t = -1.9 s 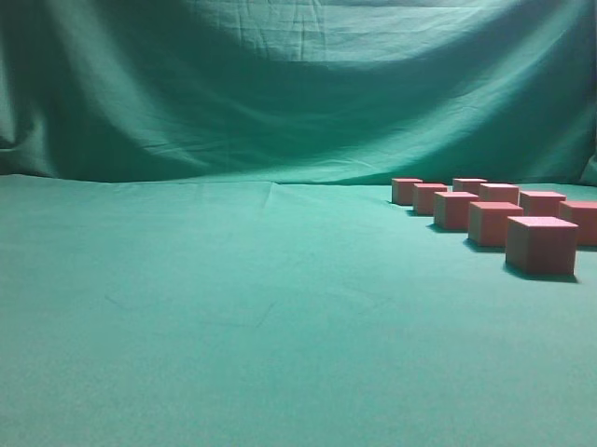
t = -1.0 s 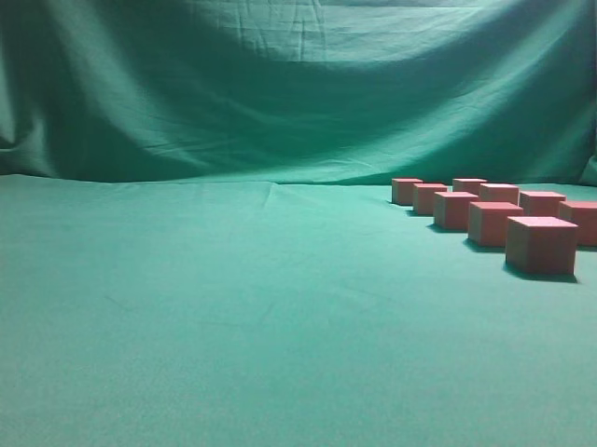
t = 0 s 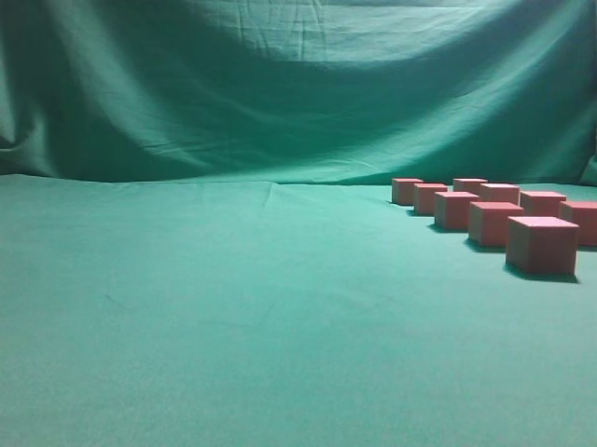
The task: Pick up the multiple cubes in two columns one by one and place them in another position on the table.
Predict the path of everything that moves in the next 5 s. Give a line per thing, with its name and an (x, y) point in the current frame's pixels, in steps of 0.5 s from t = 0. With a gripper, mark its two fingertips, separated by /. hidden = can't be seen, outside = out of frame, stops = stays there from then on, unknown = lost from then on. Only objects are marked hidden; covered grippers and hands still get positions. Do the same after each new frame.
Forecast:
pink cube: (542, 245) (542, 245) (542, 245) (542, 245) (542, 245) (542, 245) (542, 232) (449, 95) (402, 163) (378, 204) (371, 214)
black two-finger gripper: outside outside outside outside (564, 162)/(595, 155) (506, 231)/(578, 218) (503, 245)/(555, 231) (417, 110)/(463, 99) (375, 177)/(412, 168) (354, 217)/(387, 208) (347, 227)/(379, 217)

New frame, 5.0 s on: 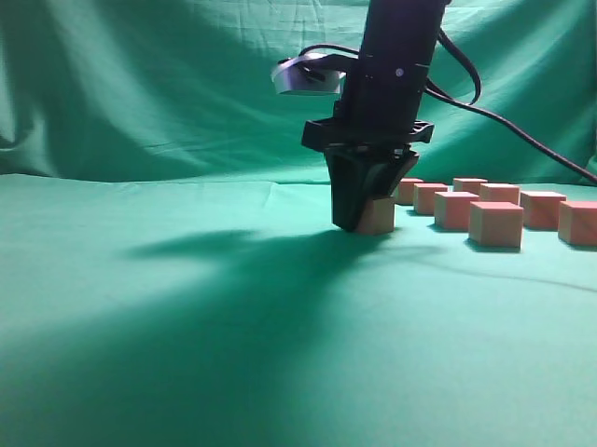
pink cube: hidden hidden hidden hidden hidden hidden hidden hidden (443, 22) (321, 118) (303, 189)
black two-finger gripper: (346, 227)/(379, 218) (337, 130)/(380, 126) outside outside outside (595, 228)/(595, 219) (595, 249)/(595, 238) (595, 210)/(595, 198) (448, 53)/(477, 47) (299, 122)/(322, 115) (284, 194)/(304, 187)

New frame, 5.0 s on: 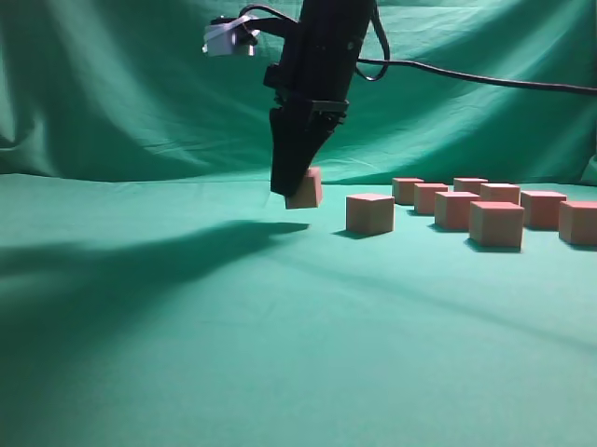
pink cube: (303, 188) (305, 194) (308, 201) (311, 208) stops
pink cube: (495, 224) (495, 224) (495, 224) (495, 224) (495, 224) (495, 224) (495, 224) (495, 224) (495, 224) (462, 202) (371, 138)
black two-finger gripper: (284, 194)/(304, 186) (284, 199)/(306, 192) (278, 183)/(304, 172) (269, 162)/(302, 146) outside outside outside (484, 123)/(584, 129) (463, 180)/(550, 183) (419, 194)/(493, 195) (336, 133)/(395, 130)

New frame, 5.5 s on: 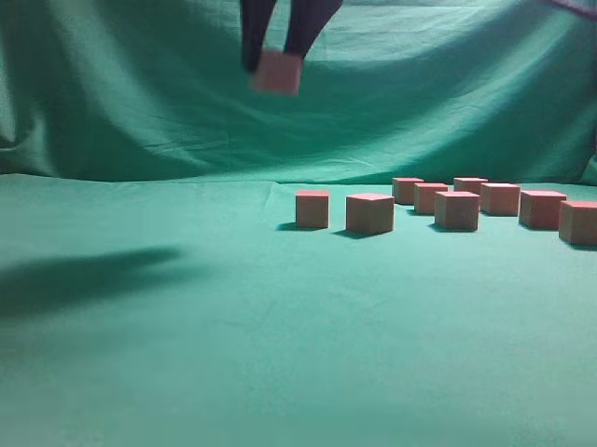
pink cube: (276, 72) (254, 172) (250, 202) (250, 210) stops
pink cube: (584, 223) (584, 223) (584, 223) (584, 223) (584, 223) (584, 223) (584, 223) (584, 223) (581, 218) (537, 199) (336, 136)
black two-finger gripper: (250, 70)/(293, 62) (231, 171)/(271, 169) (228, 201)/(267, 200) (213, 207)/(278, 206) outside outside outside (559, 190)/(595, 190) (558, 202)/(595, 202) (515, 205)/(557, 204) (310, 139)/(358, 146)

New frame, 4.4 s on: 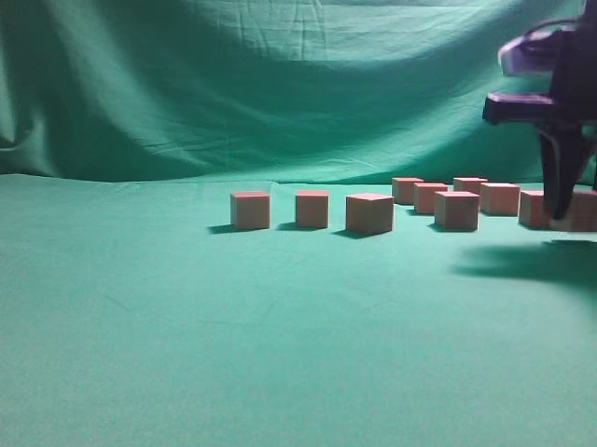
pink cube: (577, 211) (377, 149) (208, 112) (212, 198) (217, 217) stops
black two-finger gripper: (556, 218)/(595, 216) (351, 152)/(398, 158) (179, 113)/(231, 125) (186, 200)/(234, 208) (192, 220)/(237, 225) (195, 159)/(261, 164) (198, 98)/(284, 103) outside (450, 127)/(541, 124) (427, 169)/(514, 167) (408, 201)/(487, 200)

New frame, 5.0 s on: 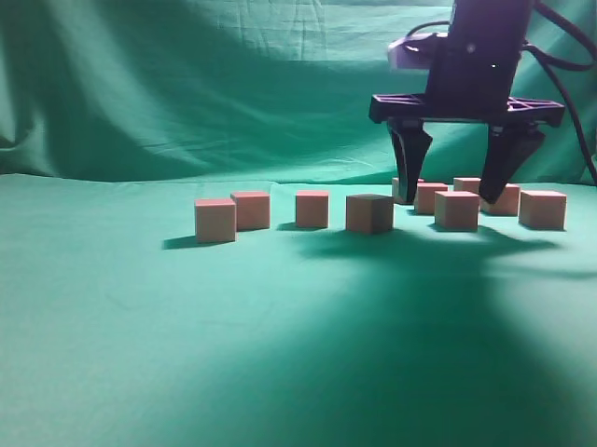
pink cube: (456, 210) (457, 177) (424, 109) (313, 112) (231, 195) (231, 209) (231, 224) (231, 232) stops
black two-finger gripper: (407, 203)/(488, 202) (424, 182)/(480, 178) (397, 122)/(443, 112) (283, 130)/(333, 116) (194, 214)/(254, 199) (189, 228)/(262, 210) (184, 243)/(271, 222) (186, 198)/(281, 180) (204, 62)/(298, 57) (372, 67)/(452, 66) (521, 137)/(594, 134)

